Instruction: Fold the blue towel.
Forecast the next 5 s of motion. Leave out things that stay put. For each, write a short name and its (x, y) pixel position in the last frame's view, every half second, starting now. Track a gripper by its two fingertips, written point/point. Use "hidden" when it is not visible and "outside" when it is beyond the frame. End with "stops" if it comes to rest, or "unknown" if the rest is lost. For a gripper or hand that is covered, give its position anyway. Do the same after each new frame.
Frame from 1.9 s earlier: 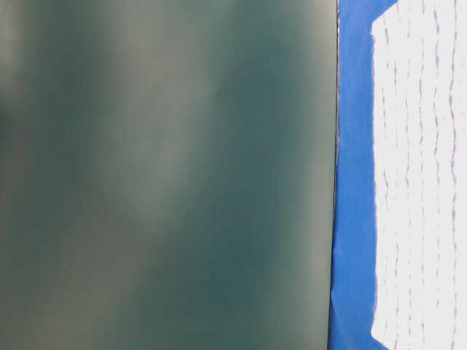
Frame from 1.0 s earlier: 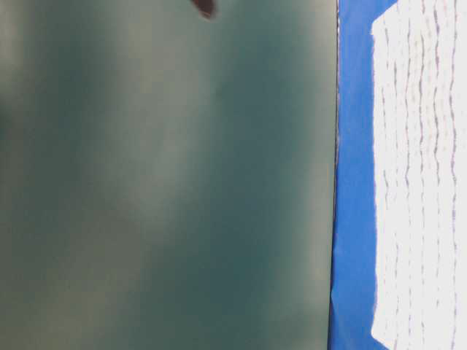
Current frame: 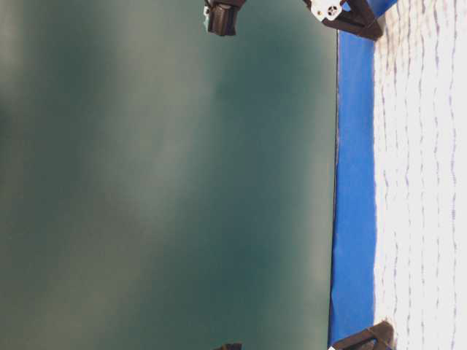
white towel with blue stripes: (426, 176) (426, 176) (419, 177) (417, 177) (424, 178) (434, 178) (446, 177) stops
left gripper: (386, 324)/(391, 332) (380, 328)/(384, 333) (357, 329)/(360, 332) (349, 328)/(352, 332) outside outside outside outside outside outside outside
right gripper: (376, 39)/(381, 34) (373, 35)/(377, 31) (356, 33)/(360, 29) (350, 27)/(355, 24) outside outside outside outside outside outside outside

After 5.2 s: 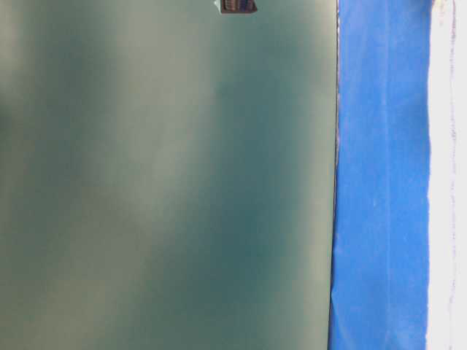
white towel with blue stripes: (449, 176) (447, 176) (423, 172) (394, 177) (385, 182) (363, 130) (354, 42) (354, 31) (386, 79) (406, 115) (411, 126)
left gripper: outside outside outside outside (301, 316)/(308, 321) (291, 184)/(298, 190) (323, 0)/(333, 0) outside outside (446, 113)/(453, 121) (386, 180)/(393, 191)
right gripper: outside outside outside outside (260, 28)/(266, 23) (255, 62)/(259, 58) (245, 95)/(249, 91) (269, 83)/(273, 79) (279, 127)/(284, 123) (284, 152)/(289, 149) (280, 122)/(285, 118)

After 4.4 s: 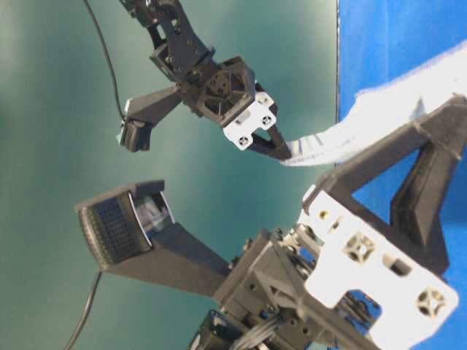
white towel with blue stripes: (405, 113) (410, 123) (415, 134) (420, 144) (420, 144) (420, 144) (420, 144) (419, 144) (419, 144) (420, 142) (422, 140)
left gripper: (460, 98)/(466, 105) (399, 166)/(406, 176) (339, 233)/(346, 247) (278, 300)/(287, 317) (284, 260)/(292, 271) (291, 218)/(297, 224) (331, 193)/(337, 198) (362, 188)/(368, 193) (362, 193)/(366, 197) (372, 197)/(376, 201) (388, 200)/(393, 205)
right gripper: (285, 159)/(290, 155) (280, 129)/(286, 125) (276, 99)/(282, 95) (272, 69)/(278, 64) (281, 77)/(286, 73) (289, 86)/(295, 81) (340, 104)/(346, 98) (365, 110)/(370, 105) (362, 108)/(366, 103) (366, 98)/(369, 94) (374, 85)/(378, 81)

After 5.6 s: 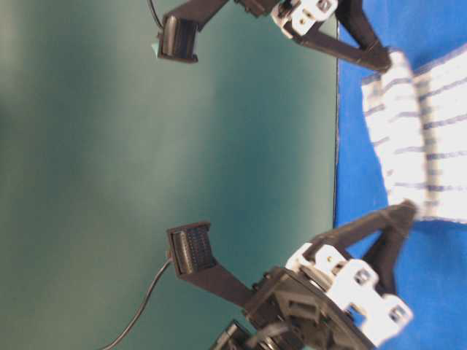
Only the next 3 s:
white towel with blue stripes: (425, 137) (434, 134) (443, 132) stops
left gripper: (408, 204)/(414, 209) (435, 215)/(438, 222) (462, 225)/(462, 235) (466, 247)/(466, 267) (367, 284)/(387, 308) outside outside
right gripper: (383, 70)/(388, 65) (421, 45)/(424, 40) (460, 19)/(460, 15) (466, 18)/(466, 10) (332, 18)/(348, 4) outside outside

